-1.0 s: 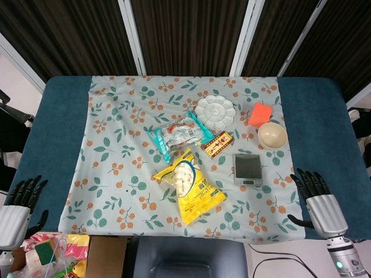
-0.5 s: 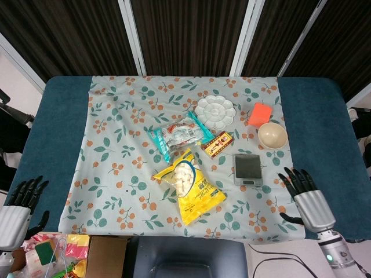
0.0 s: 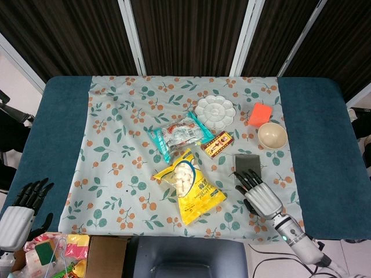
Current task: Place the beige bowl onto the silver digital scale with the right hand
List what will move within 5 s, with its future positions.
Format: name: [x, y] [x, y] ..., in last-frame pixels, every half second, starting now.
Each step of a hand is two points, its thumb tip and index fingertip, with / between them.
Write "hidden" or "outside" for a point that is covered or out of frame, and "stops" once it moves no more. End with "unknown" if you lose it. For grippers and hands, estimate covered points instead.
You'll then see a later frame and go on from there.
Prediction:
beige bowl: [272, 136] [272, 136] [272, 136] [272, 136] [272, 136] [272, 136] [272, 136] [272, 136] [274, 136] [276, 136] [260, 145]
right robot hand: [245, 200]/[236, 187] [245, 194]/[238, 182] [246, 191]/[240, 180] [245, 192]/[240, 180] [245, 192]/[239, 181] [245, 192]/[240, 181] [263, 190]/[259, 162] [272, 168]/[269, 140] [270, 154]/[267, 135] [268, 150]/[266, 138] [255, 161]/[251, 151]

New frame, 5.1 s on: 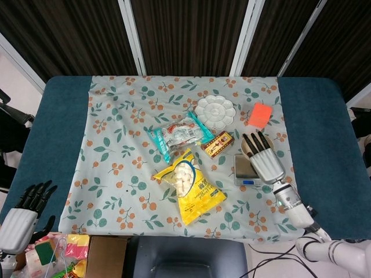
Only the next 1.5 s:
beige bowl: [257, 147] [241, 158] stops
right robot hand: [253, 163]/[248, 153] [245, 174]/[240, 165] [253, 179]/[247, 163] [271, 193]/[268, 160]

